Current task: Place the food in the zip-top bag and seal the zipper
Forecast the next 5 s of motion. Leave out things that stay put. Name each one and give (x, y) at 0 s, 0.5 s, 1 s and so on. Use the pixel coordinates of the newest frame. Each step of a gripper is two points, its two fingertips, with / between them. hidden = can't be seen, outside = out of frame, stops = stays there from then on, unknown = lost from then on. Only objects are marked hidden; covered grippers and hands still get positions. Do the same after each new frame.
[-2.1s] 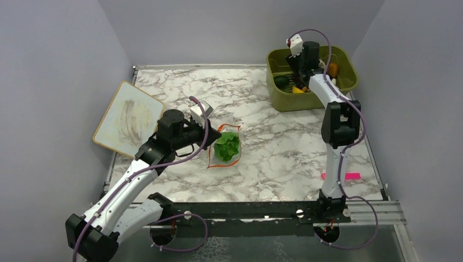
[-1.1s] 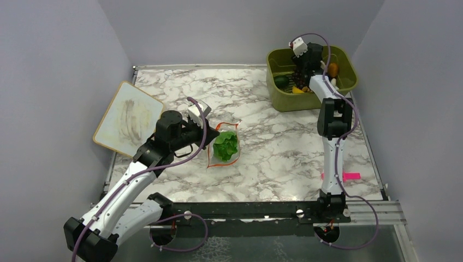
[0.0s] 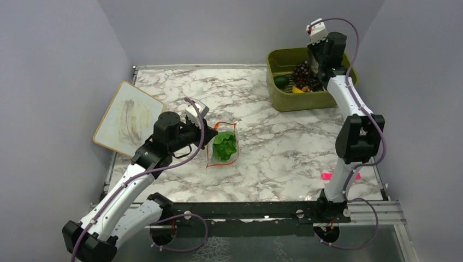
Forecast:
clear zip-top bag with orange zipper: (223, 145) (223, 145) (223, 145) (223, 145) (223, 145) (222, 143) (221, 141) (221, 140) (221, 138) (217, 134) (214, 131)
green lettuce: (224, 145) (224, 145) (224, 145) (224, 145) (224, 145) (223, 144) (223, 142) (222, 141) (222, 140) (218, 136) (212, 135)
gray toy fish: (314, 64) (298, 71) (279, 82) (279, 80) (280, 80) hidden hidden hidden hidden hidden hidden
robot's left gripper: (218, 131)/(218, 131) (218, 132)/(218, 132) (217, 132)/(217, 132) (217, 132)/(217, 132) (217, 131)/(217, 131) (215, 130)/(215, 130) (214, 129)/(214, 129) (214, 129)/(214, 129) (212, 127)/(212, 127) (216, 117)/(216, 117) (215, 119)/(215, 119)
robot's right gripper: (320, 45)/(321, 45) (313, 51)/(314, 51) (304, 61)/(305, 61) (283, 83)/(291, 75) (281, 74)/(291, 67) (269, 81)/(278, 72) (274, 78)/(275, 77) (284, 60)/(285, 60) (288, 71)/(301, 66) (297, 62)/(311, 61) (311, 68)/(327, 68)

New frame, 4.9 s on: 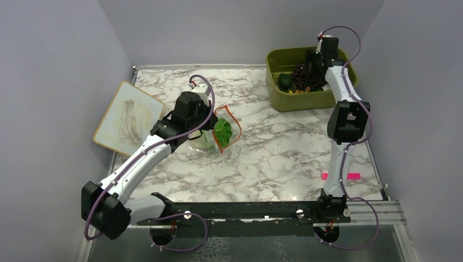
clear zip-top bag with orange zipper: (214, 132) (213, 131) (212, 131) (212, 131) (215, 130) (223, 128) (232, 124) (236, 123) (238, 124) (230, 123) (236, 125)
green lettuce: (213, 135) (210, 135) (208, 135) (208, 135) (211, 134) (219, 133) (230, 130) (235, 129) (236, 133) (224, 131) (233, 134)
dark round plum: hidden hidden hidden (315, 75) (315, 69) (301, 79) (281, 98) (260, 112) (244, 119) (234, 119) (234, 120)
robot's left gripper: (217, 118)/(217, 118) (216, 117)/(216, 117) (217, 118)/(217, 118) (217, 118)/(217, 118) (221, 116)/(221, 116) (227, 118)/(227, 118) (230, 109)/(230, 109) (234, 110)/(234, 110) (238, 109)/(238, 109) (241, 106)/(241, 106) (236, 107)/(236, 107)
robot's right gripper: (307, 70)/(324, 71) (309, 70)/(325, 70) (308, 74)/(322, 73) (310, 74)/(322, 73) (311, 64)/(324, 64) (304, 67)/(316, 68) (277, 99)/(286, 98) (255, 117)/(262, 113) (236, 122)/(244, 120) (229, 117)/(238, 118) (229, 115)/(241, 115)

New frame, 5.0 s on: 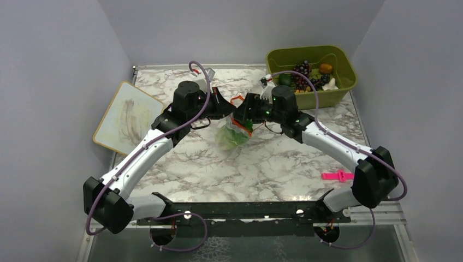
dark round plum: (234, 120) (231, 122) (228, 122) (226, 124) (224, 129) (219, 132) (218, 135) (216, 140) stops
robot's left gripper: (236, 107)/(236, 107) (235, 109)/(235, 109) (238, 109)/(238, 109) (234, 111)/(234, 111) (228, 113)/(228, 113) (225, 114)/(225, 114) (224, 121)/(224, 121) (224, 126)/(224, 126) (224, 126)/(224, 126) (224, 126)/(224, 126) (219, 128)/(219, 128)
robot's right gripper: (229, 115)/(241, 115) (235, 118)/(238, 118) (226, 127)/(229, 128) (229, 127)/(233, 127) (243, 112)/(251, 108) (267, 75)/(280, 72) (290, 55)/(305, 56) (293, 68)/(312, 71) (295, 68)/(313, 73) (296, 69)/(310, 73) (298, 67)/(304, 69)

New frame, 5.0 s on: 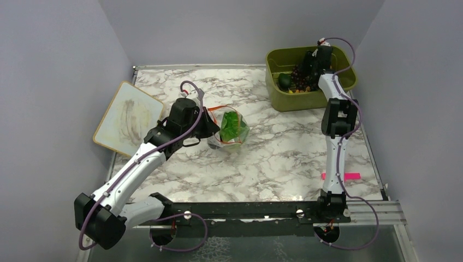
green lettuce: (233, 128) (232, 128) (233, 131) (229, 136) (234, 134) (238, 132) (238, 133) (237, 135) (237, 135) (233, 138) (217, 143)
dark round plum: (214, 142) (213, 143) (213, 141) (207, 141) (212, 136) (217, 135) (217, 134) (218, 133) (218, 132) (217, 133) (211, 131)
bunch of red grapes: (302, 75) (300, 73) (304, 59) (307, 53) (300, 68) (282, 87) (262, 98) (247, 104) (246, 108) (242, 115) (236, 129)
robot's left gripper: (220, 128)/(220, 128) (216, 126)/(216, 126) (221, 123)/(221, 123) (223, 120)/(223, 120) (229, 116)/(229, 116) (232, 114)/(232, 114) (233, 113)/(233, 113) (234, 111)/(234, 111) (235, 110)/(235, 110) (234, 113)/(234, 113) (234, 114)/(234, 114)
robot's right gripper: (298, 67)/(305, 69) (299, 67)/(302, 68) (306, 53)/(309, 53) (312, 41)/(315, 41) (309, 55)/(312, 54) (287, 74)/(289, 74) (266, 86)/(267, 85) (253, 92)/(255, 92) (249, 98)/(250, 98) (247, 105)/(248, 106) (235, 120)/(236, 120)

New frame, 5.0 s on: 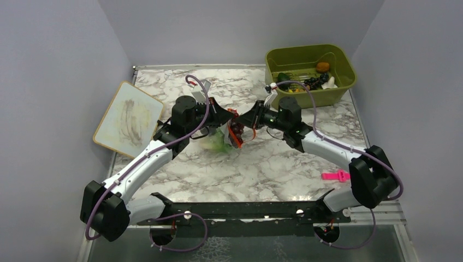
green lettuce: (217, 143) (220, 144) (222, 135) (234, 147) (229, 149) (218, 147) (217, 147) (222, 146) (221, 147) (220, 147) (230, 140)
dark round plum: (211, 131) (215, 131) (216, 127) (222, 140) (219, 139) (214, 135) (214, 133) (216, 133) (215, 134) (213, 134) (223, 135)
bunch of red grapes: (236, 128) (238, 138) (238, 132) (244, 131) (243, 134) (236, 139) (236, 138) (239, 137) (238, 138) (237, 139) (234, 135)
robot's left gripper: (234, 113)/(234, 113) (239, 117)/(239, 117) (241, 119)/(241, 119) (240, 121)/(240, 121) (237, 120)/(237, 120) (236, 120)/(236, 120) (238, 120)/(238, 120) (237, 119)/(237, 119) (235, 120)/(235, 120) (234, 121)/(234, 121) (226, 111)/(226, 111)
robot's right gripper: (235, 120)/(237, 120) (230, 125)/(231, 125) (226, 115)/(228, 116) (225, 112)/(232, 112) (237, 121)/(243, 117) (237, 138)/(241, 136) (232, 142)/(235, 141) (243, 133)/(249, 129) (251, 144)/(258, 139) (249, 141)/(256, 137) (245, 118)/(246, 118)

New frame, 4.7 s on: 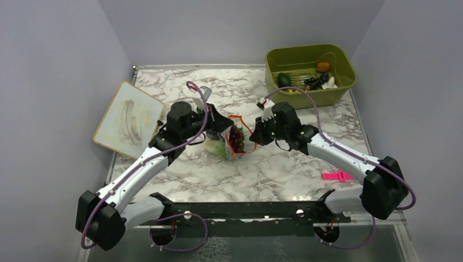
clear zip-top bag with orange zipper: (230, 138) (234, 128) (233, 125) (234, 127) (237, 126) (239, 129) (238, 133) (236, 136) (234, 140) (233, 144) (232, 147)
green lettuce: (220, 147) (238, 134) (241, 128) (239, 130) (244, 129) (246, 129) (245, 131) (243, 134) (241, 139) (241, 145) (240, 147)
dark round plum: (213, 134) (232, 136) (238, 139) (238, 143) (243, 144) (243, 144) (241, 146) (238, 149) hidden hidden hidden
bunch of red grapes: (236, 140) (232, 130) (230, 131) (230, 134) (231, 133) (231, 134) (230, 137) (227, 140) (225, 143) (223, 146) (222, 147)
robot's left gripper: (233, 120)/(233, 120) (223, 112)/(223, 112) (227, 117)/(227, 117) (228, 119)/(228, 119) (228, 119)/(228, 119) (228, 121)/(228, 121) (228, 126)/(228, 126) (221, 133)/(221, 133) (220, 137)/(220, 137) stops
robot's right gripper: (250, 138)/(250, 137) (245, 117)/(245, 117) (242, 119)/(242, 119) (243, 119)/(243, 119) (242, 118)/(246, 116) (240, 98)/(250, 92) (262, 76)/(273, 73) (281, 68)/(293, 68) (286, 70)/(299, 70) (281, 71)/(291, 68) (280, 84)/(290, 80)

